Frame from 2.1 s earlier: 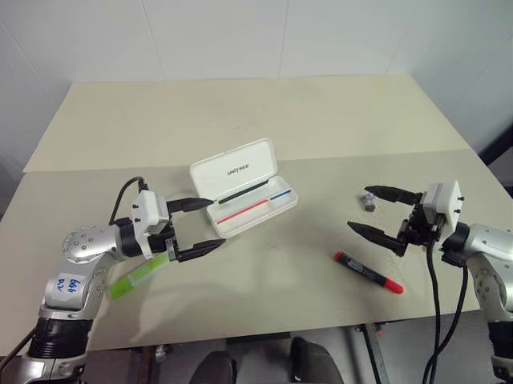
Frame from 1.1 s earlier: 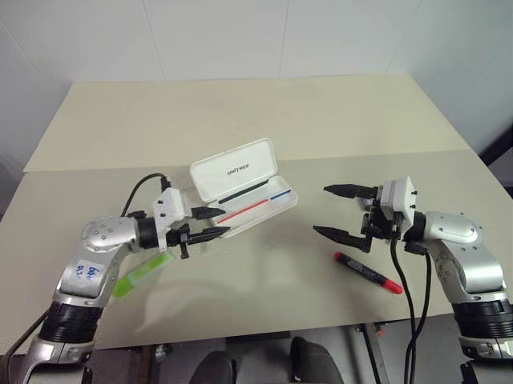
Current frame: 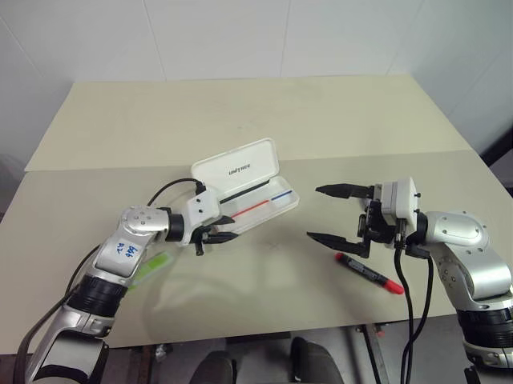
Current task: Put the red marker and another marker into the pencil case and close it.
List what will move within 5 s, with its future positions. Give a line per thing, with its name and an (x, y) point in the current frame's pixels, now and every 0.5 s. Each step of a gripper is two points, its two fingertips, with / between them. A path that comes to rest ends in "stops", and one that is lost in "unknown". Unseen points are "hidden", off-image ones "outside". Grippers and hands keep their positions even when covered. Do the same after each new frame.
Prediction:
white pencil case: (244, 188) (248, 188) (252, 188) (272, 205) (287, 219) (285, 217) (286, 216) (286, 216) (286, 216) (282, 216) (274, 216)
red and black marker: (369, 273) (371, 274) (372, 274) (373, 274) (372, 274) (370, 273) (372, 274) (372, 274) (372, 274) (369, 272) (359, 265)
small purple eraser: (369, 202) hidden hidden hidden hidden hidden hidden hidden (374, 204) (369, 203) (356, 202)
left gripper: (236, 221)/(239, 235) (243, 225)/(246, 240) (242, 225)/(245, 232) (250, 241)/(252, 248) (257, 255)/(259, 263) (257, 250)/(260, 269) (259, 240)/(264, 278) (260, 234)/(265, 274) (261, 227)/(265, 270) (242, 220)/(245, 264) (224, 212)/(228, 256)
right gripper: (315, 189)/(306, 233) (314, 182)/(304, 227) (312, 174)/(302, 220) (310, 176)/(301, 222) (309, 179)/(301, 224) (309, 184)/(300, 228) (319, 198)/(310, 240) (345, 220)/(334, 257) (372, 242)/(359, 273) (386, 262)/(372, 285) (368, 261)/(360, 273)

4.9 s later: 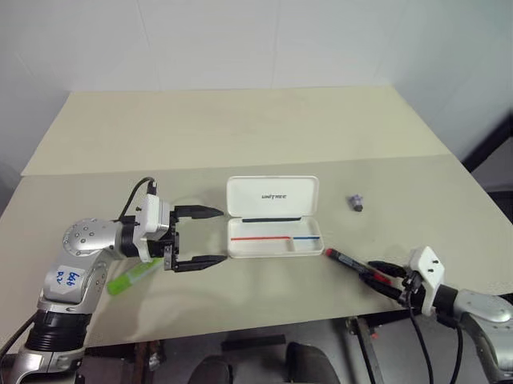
red and black marker: (358, 267) (363, 256) (360, 227) (287, 227) (279, 227) (276, 224) (276, 224) (276, 224) (276, 224) (280, 225) (281, 225)
green highlighter: (139, 274) (139, 274) (137, 280) (134, 282) (131, 282) (131, 282) (131, 282) (131, 282) (131, 279) (143, 271) (192, 249)
left gripper: (224, 213)/(228, 257) (224, 210)/(228, 254) (220, 213)/(226, 256) (214, 215)/(220, 258) (211, 214)/(218, 256) (211, 214)/(218, 256) (178, 222)/(193, 260) (122, 264)/(143, 293) (134, 265)/(145, 282) (150, 259)/(157, 273) (200, 240)/(205, 255)
right gripper: (367, 262)/(359, 275) (370, 258)/(365, 265) (368, 224)/(363, 236) (294, 221)/(293, 234) (285, 220)/(285, 231) (265, 202)/(269, 241) (296, 196)/(296, 239) (314, 191)/(313, 236) (312, 191)/(311, 237) (316, 203)/(320, 251) (331, 211)/(331, 256)

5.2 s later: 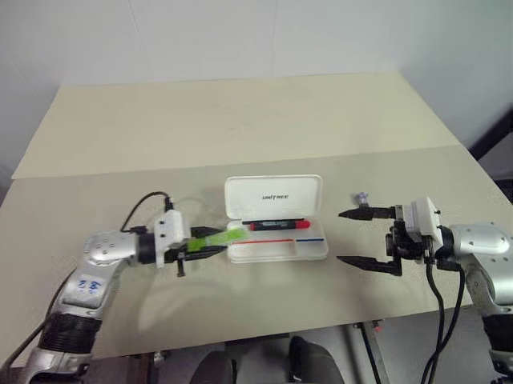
green highlighter: (216, 239) (250, 239) (259, 244) (260, 248) stops
small purple eraser: (362, 200) (362, 200) (362, 200) (362, 200) (362, 200) (359, 199) (355, 197) (353, 194) (347, 200) (322, 237) (307, 245)
left gripper: (224, 231)/(227, 247) (256, 231)/(260, 247) (265, 229)/(270, 254) (260, 220)/(266, 258) (247, 213)/(252, 252) (236, 212)/(240, 253) (236, 208)/(240, 250) (236, 208)/(241, 251) (236, 218)/(242, 260) (239, 227)/(245, 271) (238, 228)/(245, 272)
right gripper: (338, 214)/(336, 257) (349, 223)/(342, 263) (351, 221)/(340, 261) (356, 213)/(339, 245) (370, 201)/(339, 216) (375, 199)/(343, 206) (366, 198)/(345, 201) (359, 193)/(349, 196) (350, 196)/(343, 203) (322, 232)/(321, 244) (307, 239)/(308, 251)

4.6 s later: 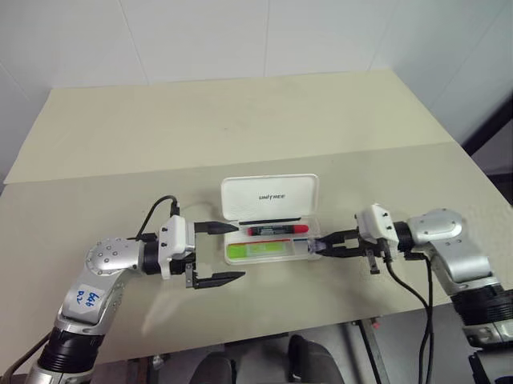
white pencil case: (271, 218) (269, 218) (269, 218) (269, 218) (269, 218) (272, 219) (273, 219) (276, 229) (279, 238) stops
small purple eraser: (316, 246) (305, 245) (307, 246) (309, 246) (309, 246) (311, 247) (312, 247) (312, 247) (313, 247) hidden hidden
left gripper: (240, 229)/(245, 273) (237, 227)/(244, 271) (237, 226)/(244, 270) (232, 218)/(240, 261) (208, 218)/(214, 244) (212, 200)/(215, 211) (224, 185)/(225, 189) (243, 196)/(244, 200) (259, 216)/(259, 219) (268, 229)/(269, 232) (274, 239)/(274, 242)
right gripper: (316, 240)/(316, 252) (305, 239)/(306, 250) (305, 226)/(309, 254) (305, 210)/(309, 250) (327, 206)/(326, 250) (334, 197)/(332, 241) (338, 190)/(334, 234) (342, 181)/(335, 223) (348, 184)/(342, 226) (346, 199)/(342, 242) (341, 200)/(335, 242)

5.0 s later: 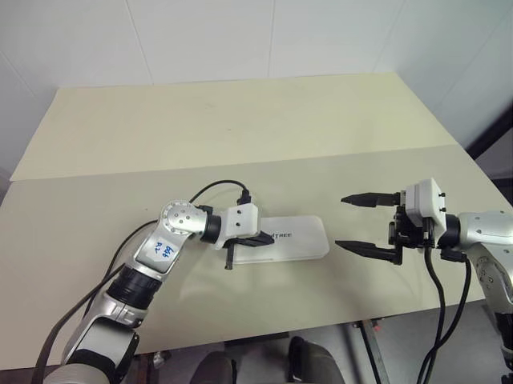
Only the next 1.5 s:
left gripper: (274, 239)/(274, 242) (267, 215)/(267, 218) (212, 212)/(224, 237) (211, 204)/(227, 237)
right gripper: (341, 200)/(335, 242) (336, 199)/(330, 239) (341, 198)/(331, 233) (351, 195)/(340, 230)

